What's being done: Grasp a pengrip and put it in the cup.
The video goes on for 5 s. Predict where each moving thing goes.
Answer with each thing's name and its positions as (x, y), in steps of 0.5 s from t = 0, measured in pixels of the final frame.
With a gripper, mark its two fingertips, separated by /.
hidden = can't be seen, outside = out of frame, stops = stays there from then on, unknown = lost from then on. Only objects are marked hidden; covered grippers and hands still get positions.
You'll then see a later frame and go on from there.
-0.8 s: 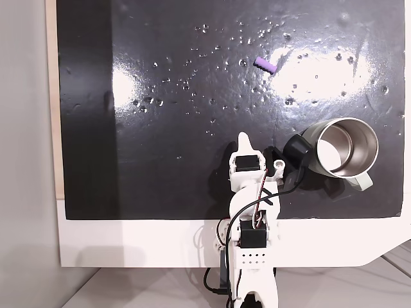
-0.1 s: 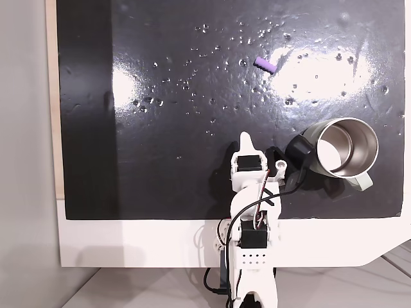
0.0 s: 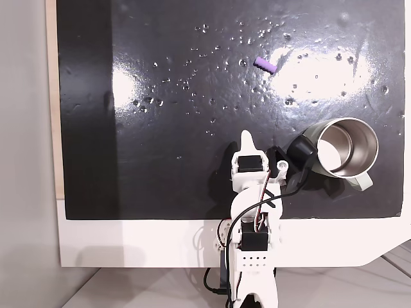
purple pen grip: (265, 65) (265, 65) (265, 65) hidden hidden hidden hidden hidden hidden (330, 128) (348, 141)
gripper: (250, 132)/(250, 132) (252, 108)/(252, 108) (258, 75)/(258, 75) (265, 66)/(270, 58) (264, 65)/(275, 46) (263, 72)/(274, 53) (264, 72)/(265, 71) (267, 66)/(268, 66) (283, 94)/(284, 93) (337, 133)/(337, 132) (354, 140)/(355, 139)

